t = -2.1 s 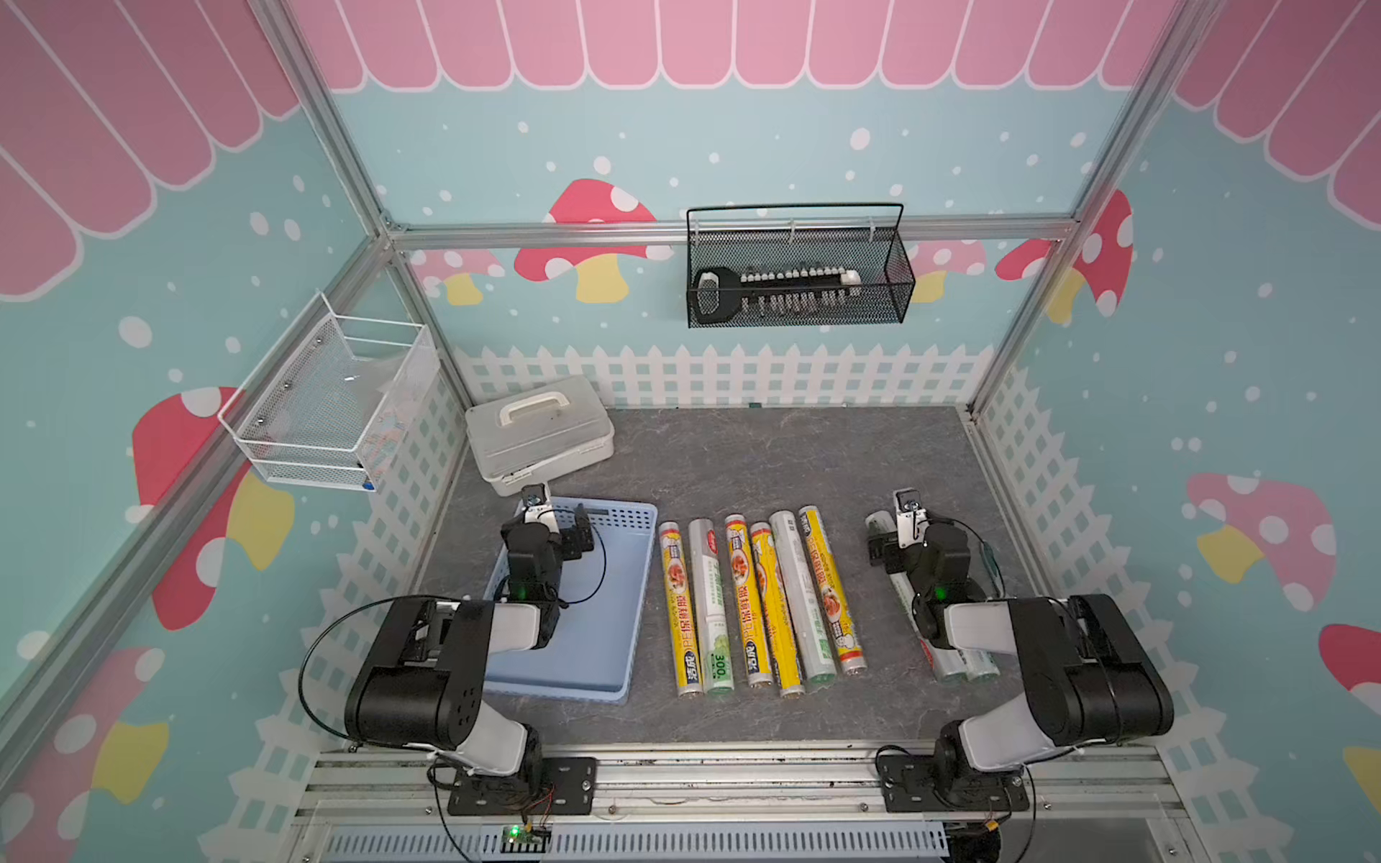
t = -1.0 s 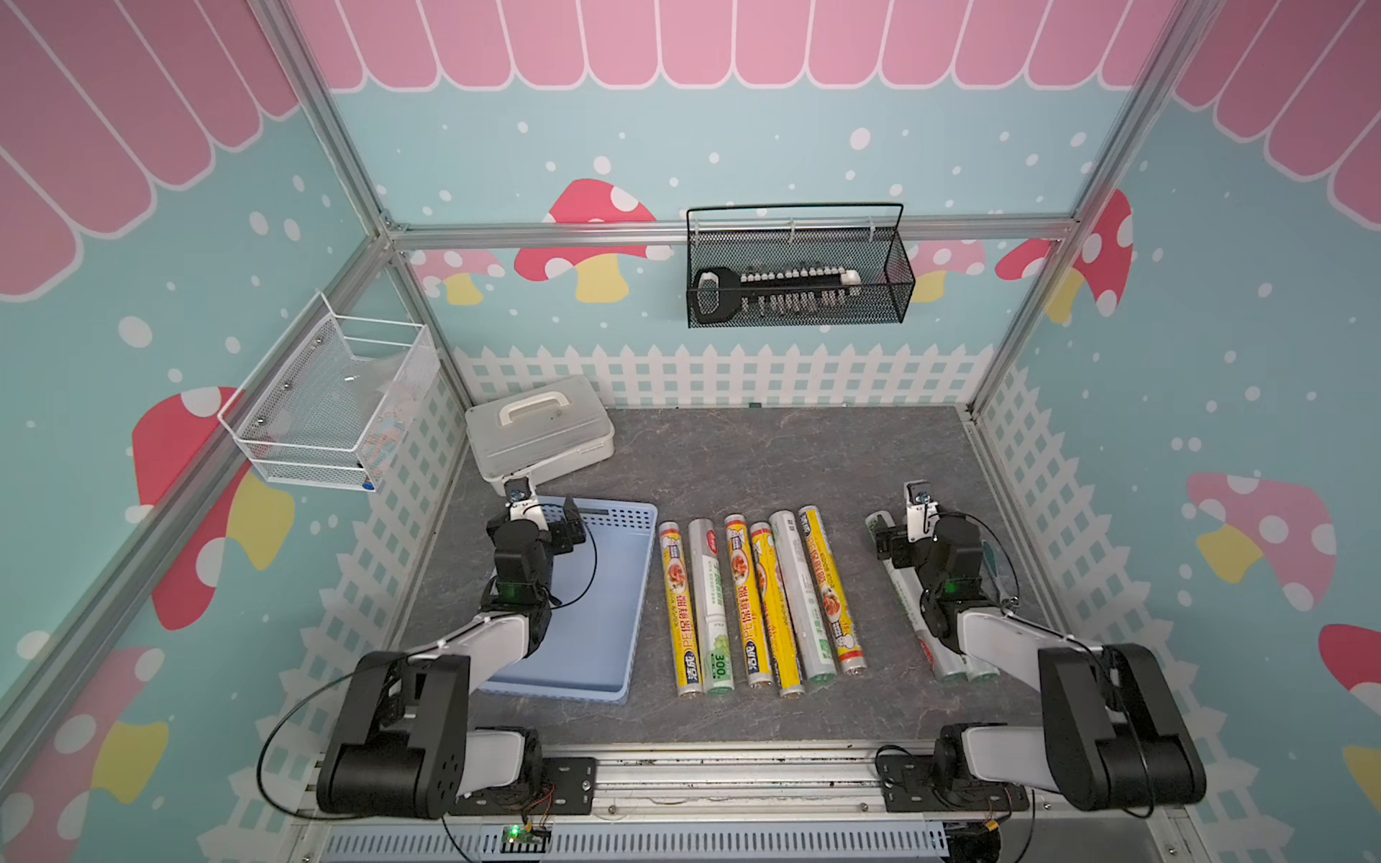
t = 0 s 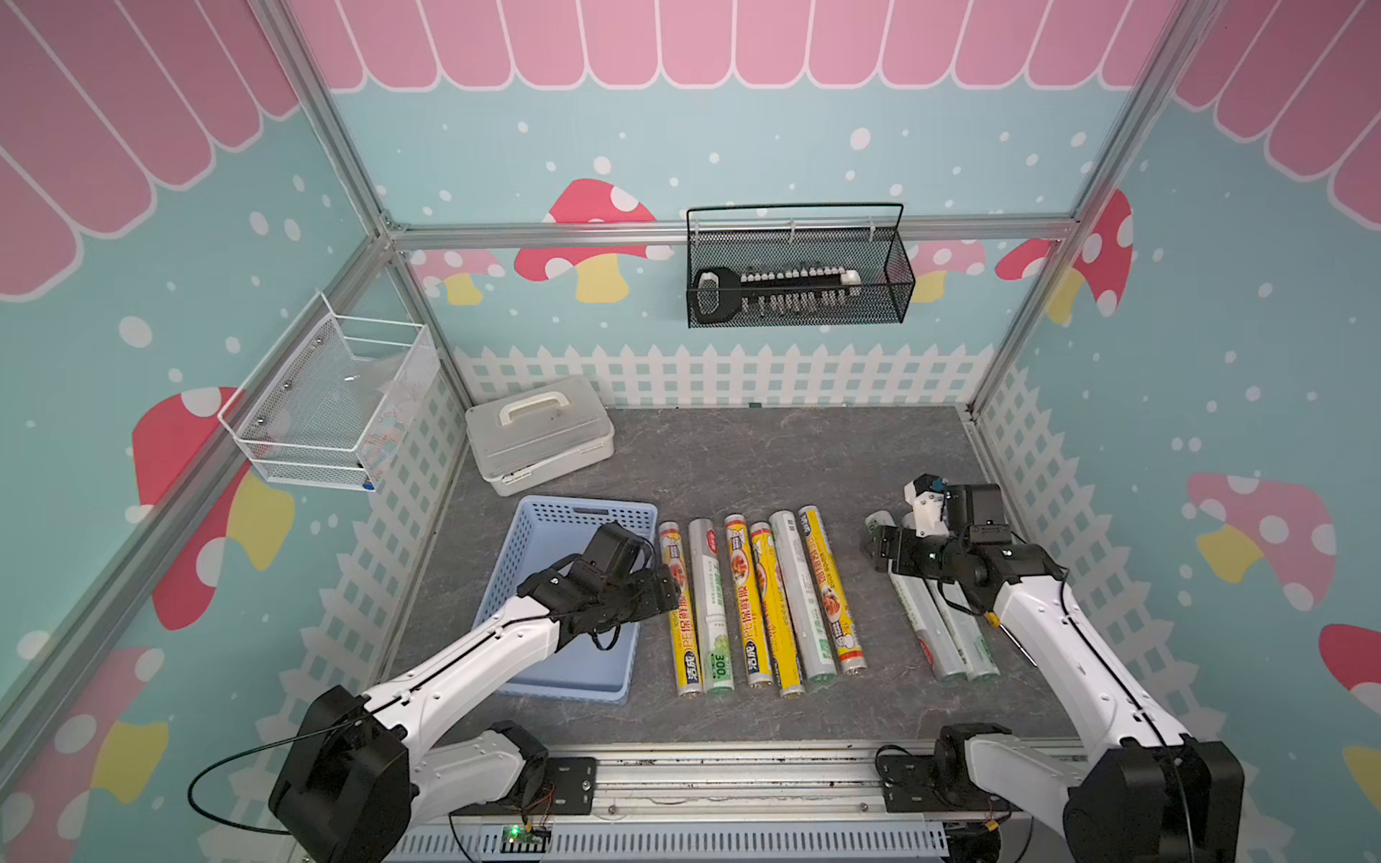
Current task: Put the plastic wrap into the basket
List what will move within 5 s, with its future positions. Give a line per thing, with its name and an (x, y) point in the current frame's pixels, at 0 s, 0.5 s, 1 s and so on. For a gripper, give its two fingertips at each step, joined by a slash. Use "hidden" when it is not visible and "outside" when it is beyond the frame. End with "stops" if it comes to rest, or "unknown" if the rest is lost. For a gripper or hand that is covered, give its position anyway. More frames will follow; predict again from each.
blue plastic basket: (565, 595) (601, 590) (640, 577) (670, 579) stops
yellow plastic wrap roll: (680, 606) (696, 604) (728, 599) (757, 599) stops
white and green plastic wrap roll: (710, 606) (721, 604) (752, 602) (781, 604) stops
yellow plastic wrap roll: (747, 600) (748, 600) (778, 598) (805, 598) stops
yellow plastic wrap roll: (775, 606) (776, 606) (804, 608) (829, 608) stops
white and green plastic wrap roll: (803, 598) (803, 598) (834, 594) (856, 593) stops
yellow plastic wrap roll: (831, 587) (831, 587) (858, 585) (880, 585) stops
robot's left gripper: (629, 607)/(678, 591) (675, 584)/(723, 572) (720, 571)/(768, 563) (750, 574)/(797, 561) (750, 561)/(799, 546) (773, 535)/(825, 535) (851, 551)/(906, 569) (863, 556)/(917, 574) stops
robot's right gripper: (862, 546)/(905, 553) (877, 553)/(927, 561) (909, 554)/(960, 563) (918, 565)/(961, 575) (913, 564)/(952, 573) (933, 569)/(964, 576) (929, 575)/(959, 580) (924, 577)/(954, 583) (922, 569)/(950, 574) stops

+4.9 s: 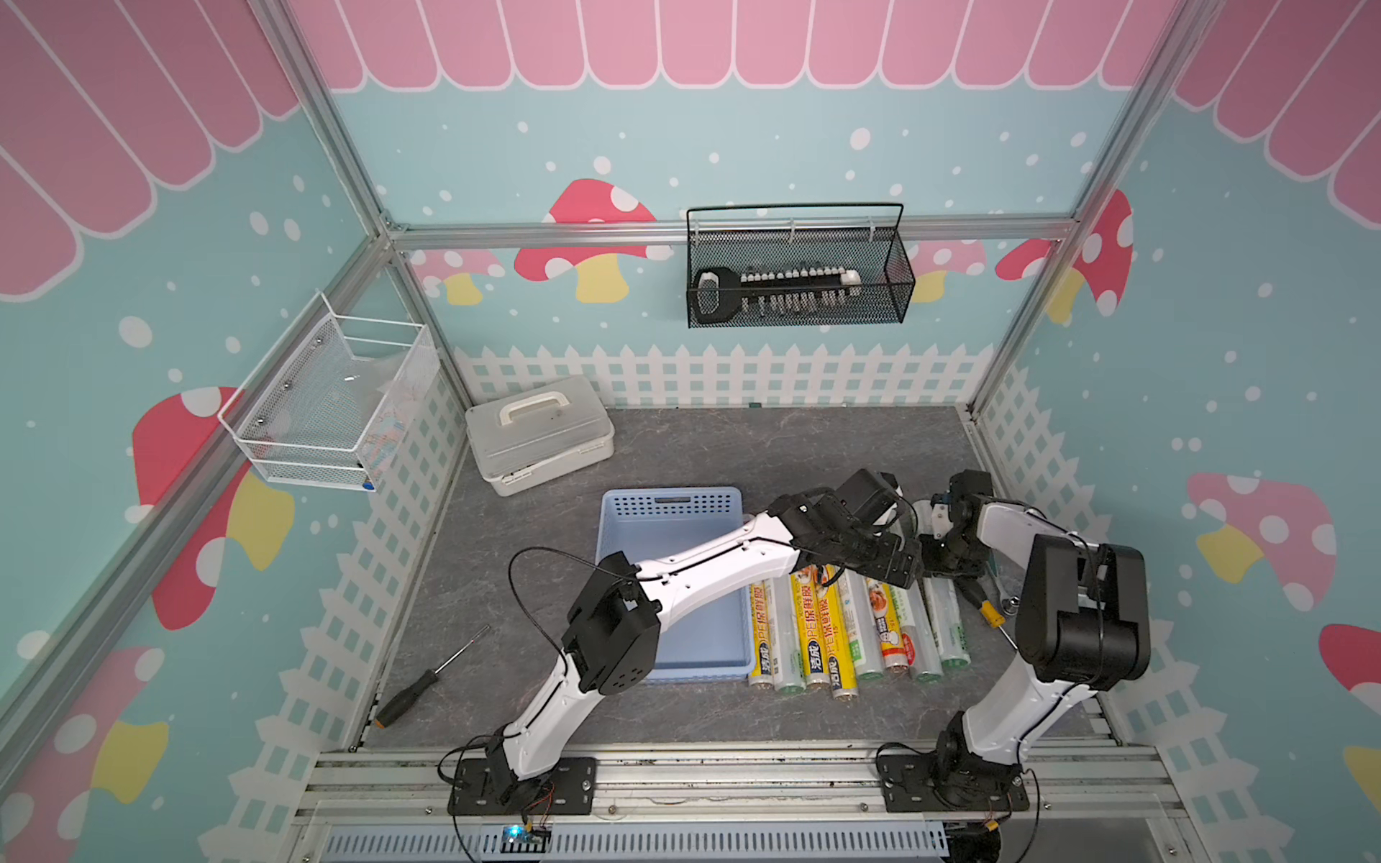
white and green plastic wrap roll with red logo: (939, 587) (949, 570) (934, 548) (816, 542) (693, 570) (639, 578) (637, 576) (628, 580) (619, 584) stops
robot's left gripper: (865, 554)/(920, 571) (860, 549)/(915, 565) (828, 517)/(886, 531) (678, 513)/(733, 506) (585, 544)/(634, 518) (548, 571)/(596, 539) (534, 579)/(583, 545) (535, 582)/(583, 547) (539, 586)/(586, 550) (547, 585)/(594, 550) (613, 542)/(661, 518)
robot's right gripper: (917, 572)/(943, 575) (929, 558)/(956, 561) (913, 531)/(937, 537) (803, 506)/(820, 513) (669, 552)/(687, 557) (616, 560)/(637, 566) (618, 556)/(640, 563) (616, 564)/(638, 570) (610, 563)/(636, 571) (609, 550)/(633, 558) (742, 506)/(764, 506)

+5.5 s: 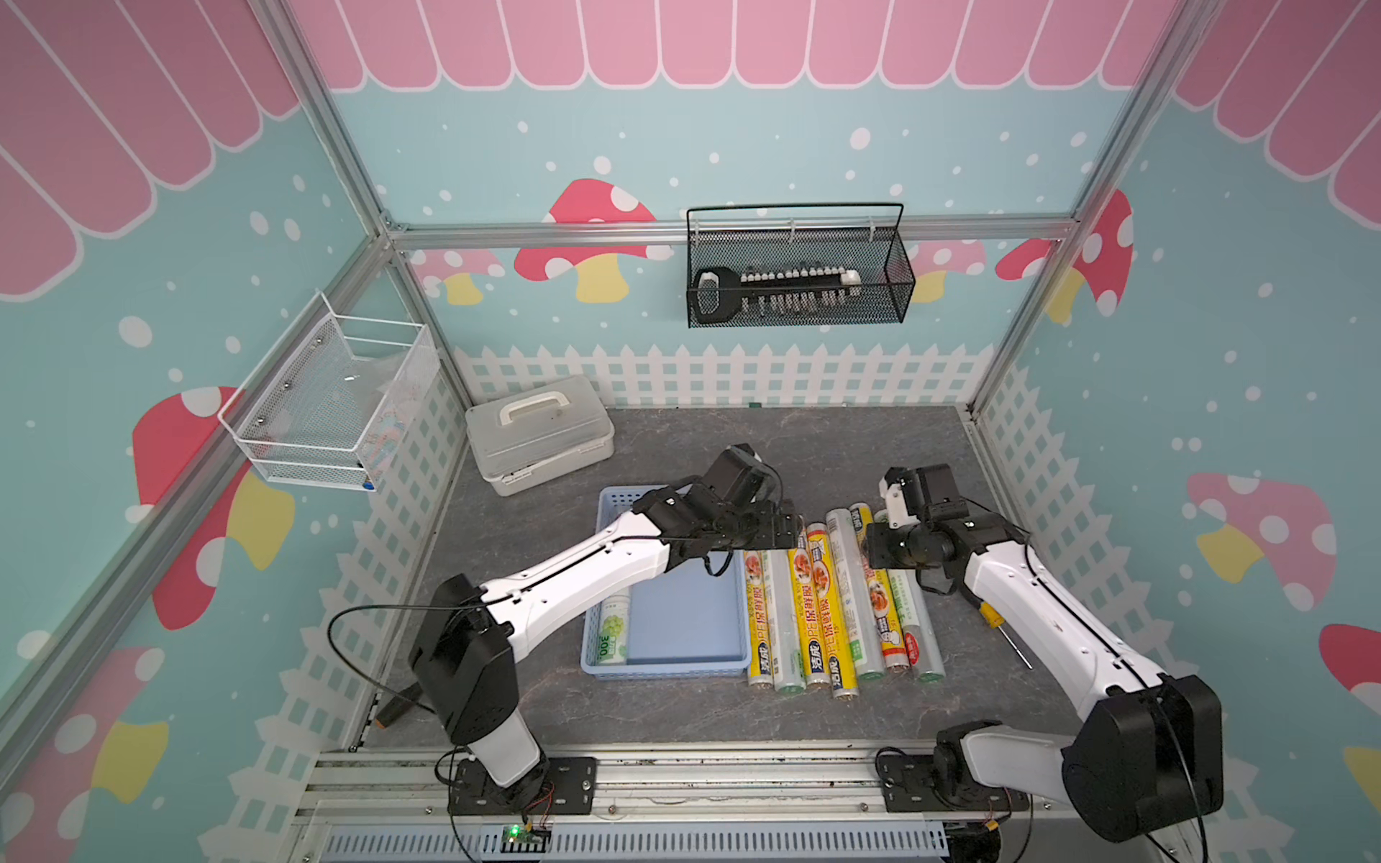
white and green plastic wrap roll with red logo: (908, 593) (908, 593) (908, 593) (911, 593) (913, 593) (917, 593) (922, 562) (905, 540) (843, 535) (748, 541) (664, 558)
robot's left gripper: (746, 529)/(800, 527) (831, 555)/(887, 567) (830, 561)/(886, 575) (829, 559)/(885, 573) (828, 558)/(884, 571) (817, 556)/(872, 568) (800, 538)/(858, 551) (753, 519)/(811, 526) (707, 507)/(763, 503) (626, 530)/(678, 511) (579, 553)/(630, 527)
robot's right gripper: (863, 548)/(888, 548) (898, 575)/(925, 578) (896, 579)/(923, 581) (893, 584)/(922, 585) (891, 590)/(920, 590) (899, 586)/(924, 585) (918, 549)/(947, 549) (895, 530)/(921, 534) (836, 523)/(855, 531) (727, 534)/(744, 540) (642, 553)/(660, 556)

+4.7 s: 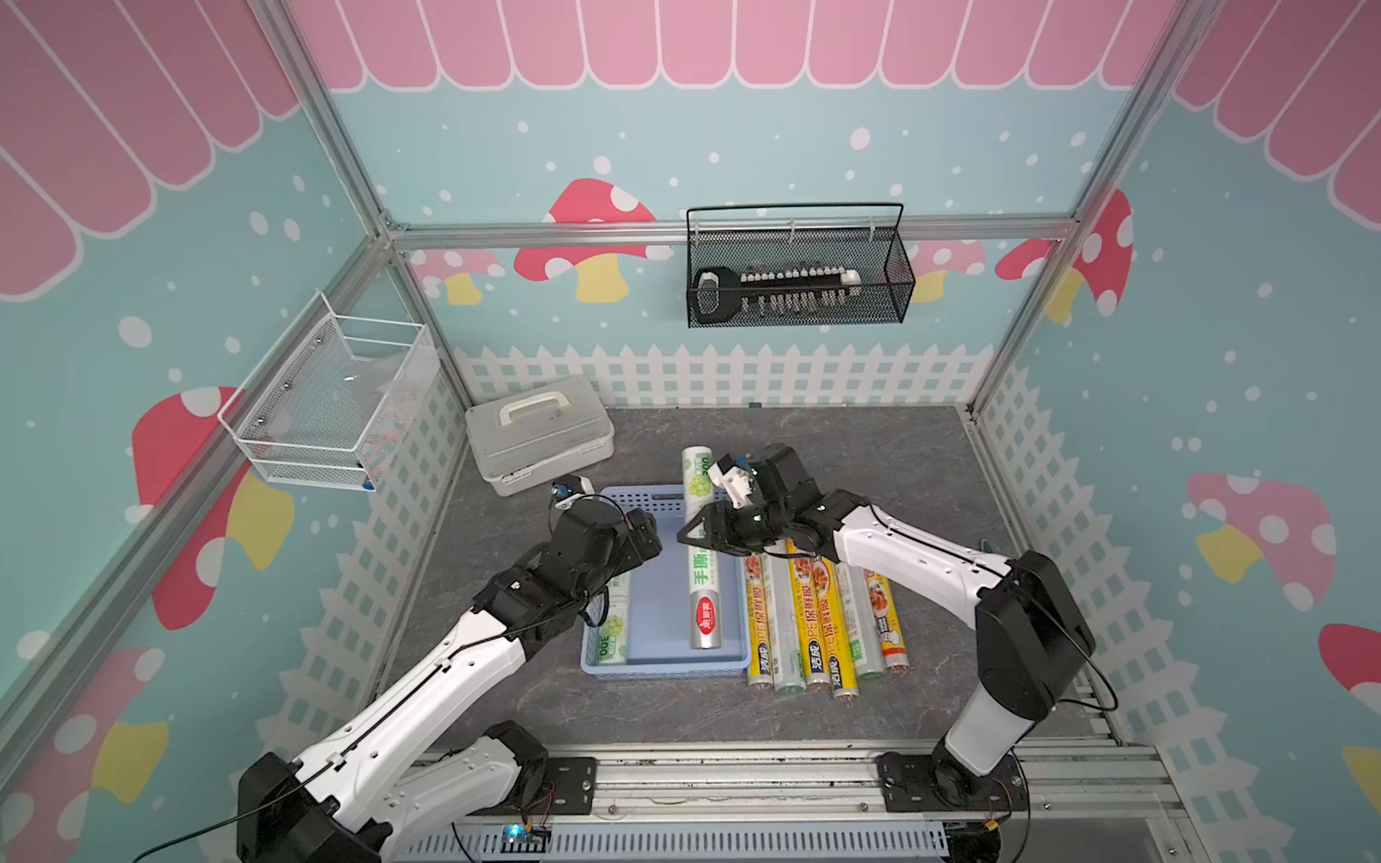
white and green plastic wrap roll with red logo: (701, 546) (663, 565) (659, 580) (657, 586) (653, 587) stops
robot's left gripper: (601, 542)/(652, 520) (574, 557)/(624, 530) (576, 561)/(627, 534) (581, 572)/(631, 545) (582, 574)/(631, 545) (588, 572)/(636, 544) (630, 540)/(680, 518) (745, 536)/(800, 534) (806, 546)/(861, 550) (813, 557)/(869, 565) (810, 556)/(866, 564)
robot's right gripper: (681, 537)/(698, 541) (640, 566)/(660, 570) (641, 567)/(662, 573) (639, 579)/(660, 585) (637, 577)/(661, 584) (636, 575)/(659, 581) (705, 531)/(729, 530) (822, 541)/(847, 542) (871, 562)/(896, 565) (871, 571)/(894, 572) (868, 578)/(890, 578)

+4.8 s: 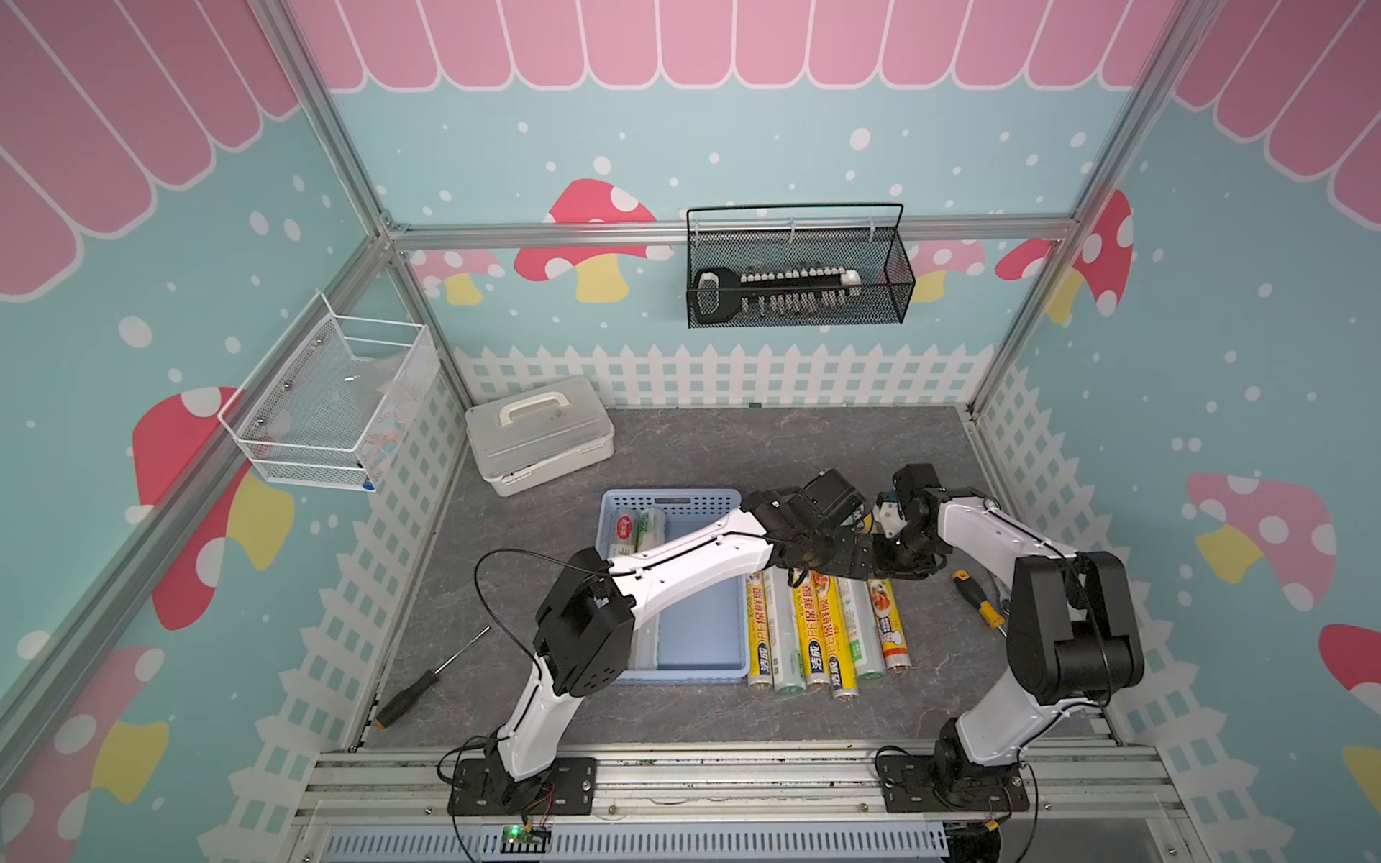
yellow plastic wrap roll: (880, 585) (885, 585) (891, 585) (911, 559) (880, 542) (820, 533) (732, 542) (684, 572) (684, 580) (682, 583) (671, 589)
robot's left gripper: (810, 556)/(867, 564) (810, 556)/(866, 564) (806, 554)/(862, 561) (800, 547)/(856, 555) (767, 529)/(825, 536) (697, 519)/(756, 516) (623, 524)/(678, 509) (606, 537)/(659, 520) (601, 549)/(654, 529) stops
robot's right gripper: (868, 575)/(890, 575) (870, 580)/(896, 580) (875, 583)/(896, 582) (895, 554)/(916, 554) (864, 533)/(882, 538) (803, 524)/(816, 530) (716, 533)/(730, 537) (667, 563)/(683, 567) (668, 576)/(685, 581) stops

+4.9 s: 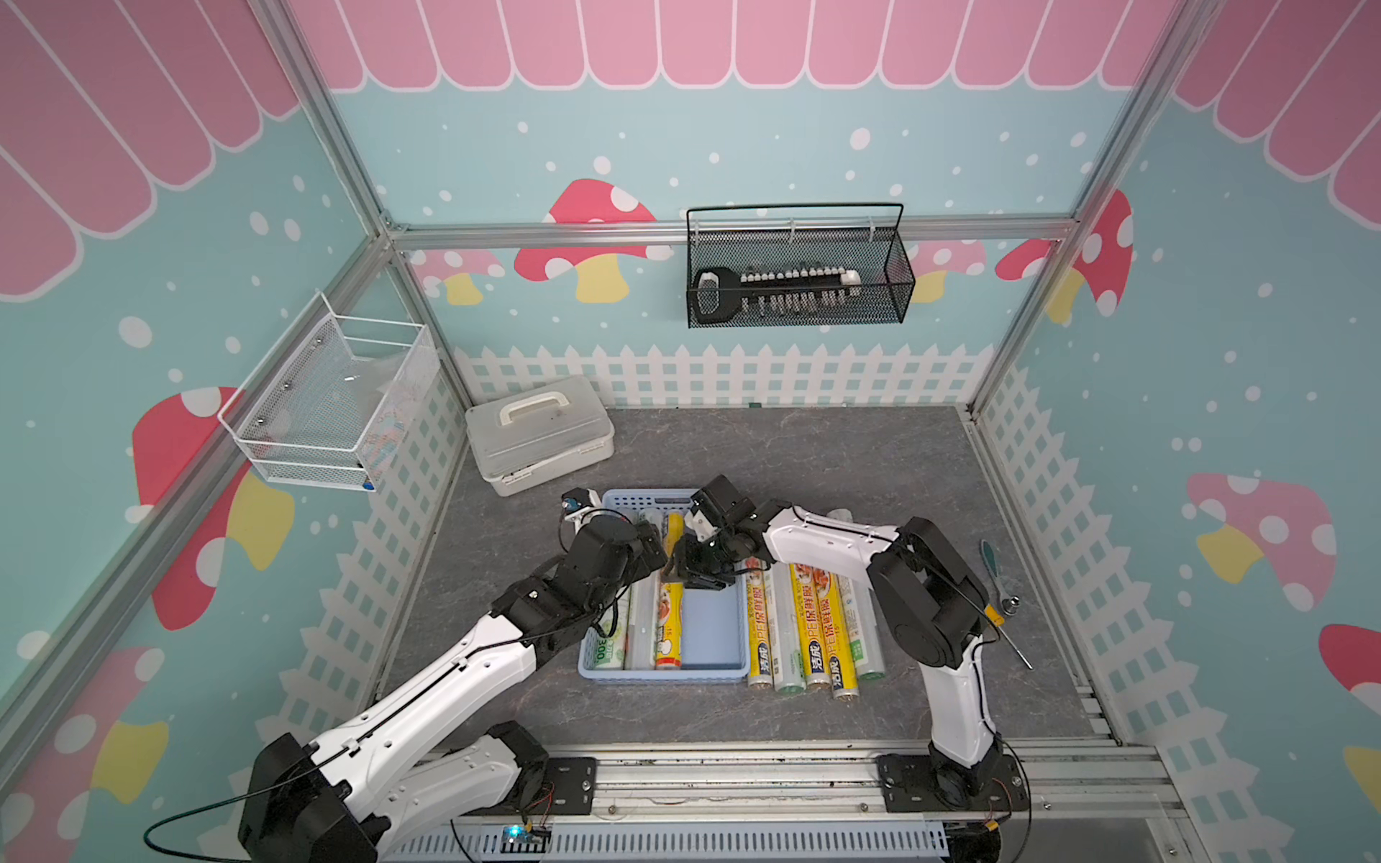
white and green plastic wrap roll: (855, 593) (855, 593) (855, 593) (855, 593) (855, 593) (857, 593) (862, 593) (869, 588) (878, 570) (863, 552) (831, 548)
robot's left gripper: (604, 552)/(656, 530) (620, 547)/(671, 526) (701, 528)/(755, 521) (772, 540)/(827, 545) (780, 553)/(836, 560) (776, 553)/(832, 560) (775, 553)/(831, 559) (774, 553)/(830, 560) (771, 550)/(827, 557) (758, 538)/(815, 543) (713, 530)/(771, 526)
robot's right gripper: (663, 579)/(684, 585) (683, 550)/(705, 552) (794, 546)/(818, 550) (837, 570)/(863, 571) (845, 585)/(870, 583) (843, 586)/(870, 583) (846, 593)/(875, 588) (851, 596)/(875, 590) (860, 573)/(886, 569) (843, 553)/(868, 553) (809, 543)/(828, 550)

